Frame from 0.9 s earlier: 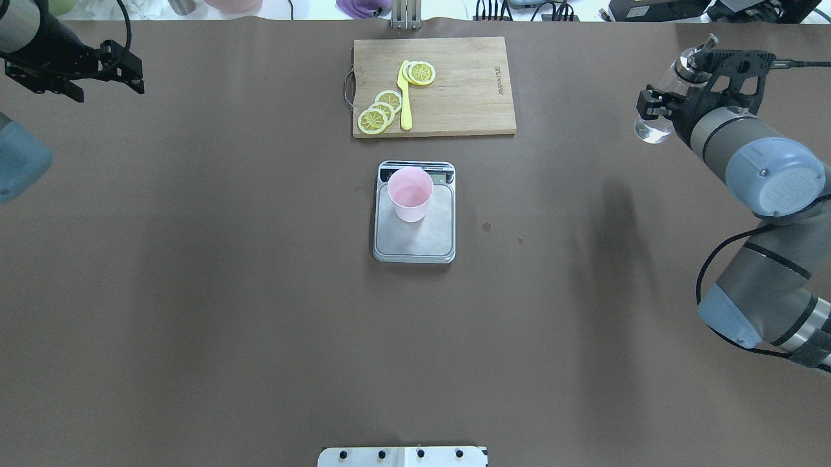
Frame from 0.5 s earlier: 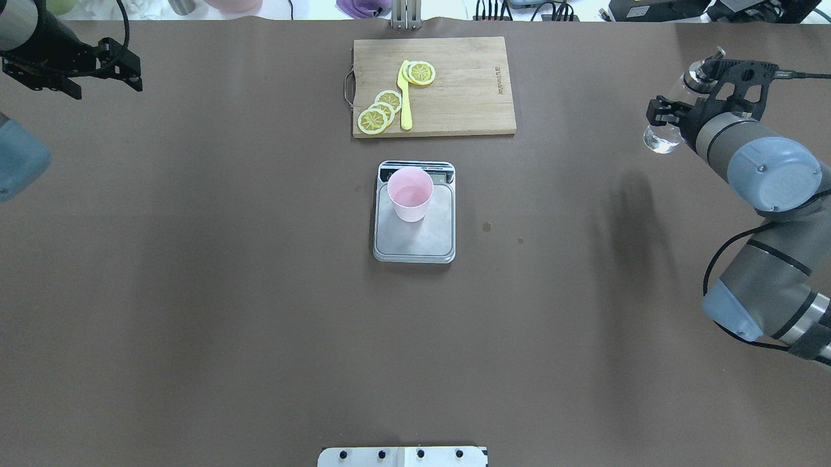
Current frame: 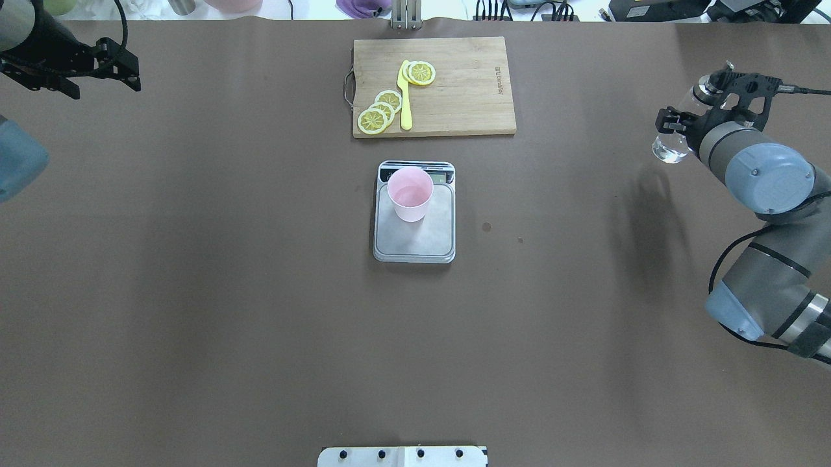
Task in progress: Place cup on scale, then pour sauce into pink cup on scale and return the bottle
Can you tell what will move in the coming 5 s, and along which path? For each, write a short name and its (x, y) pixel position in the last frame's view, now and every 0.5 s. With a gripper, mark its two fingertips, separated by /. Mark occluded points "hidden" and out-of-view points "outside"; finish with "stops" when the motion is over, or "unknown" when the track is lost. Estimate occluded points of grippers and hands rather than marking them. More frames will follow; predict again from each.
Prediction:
clear glass sauce bottle with metal spout: (691, 117) (698, 128) (701, 132) (701, 138) (702, 145) (702, 149) (705, 153) stops
robot's left gripper: (79, 92)/(136, 85) (78, 93)/(135, 86) (77, 95)/(134, 88) (75, 95)/(132, 88) (73, 93)/(131, 86) (73, 94)/(130, 87) (74, 95)/(131, 88) (74, 96)/(131, 89) (73, 96)/(130, 89) (72, 95)/(129, 88) (63, 86)/(121, 82)
robot's right gripper: (667, 113)/(702, 117) (676, 125)/(710, 130) (677, 130)/(712, 134) (677, 134)/(712, 138) (679, 141)/(714, 144) (676, 145)/(712, 148) (672, 156)/(722, 160) (683, 169)/(733, 173) (697, 190)/(748, 195) (731, 187)/(786, 193) (816, 144)/outside

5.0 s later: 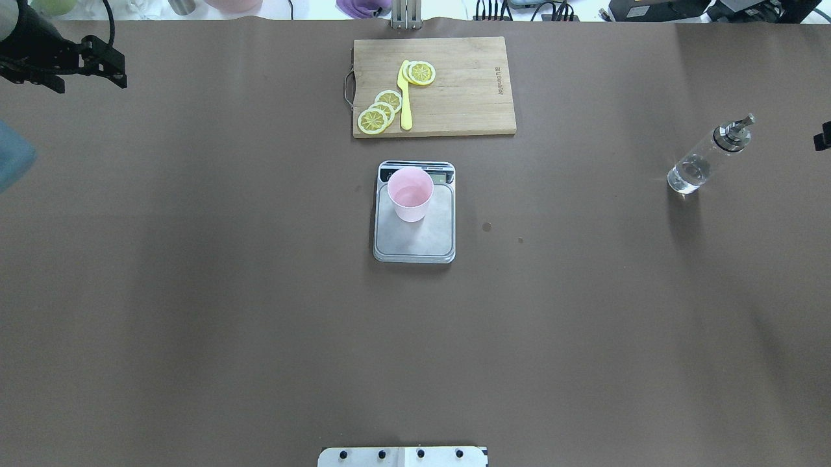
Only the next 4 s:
robot's left gripper: (62, 85)/(120, 81) outside/(47, 63) outside outside outside outside outside outside outside
robot's right gripper: (817, 144)/outside outside outside outside outside outside outside stops

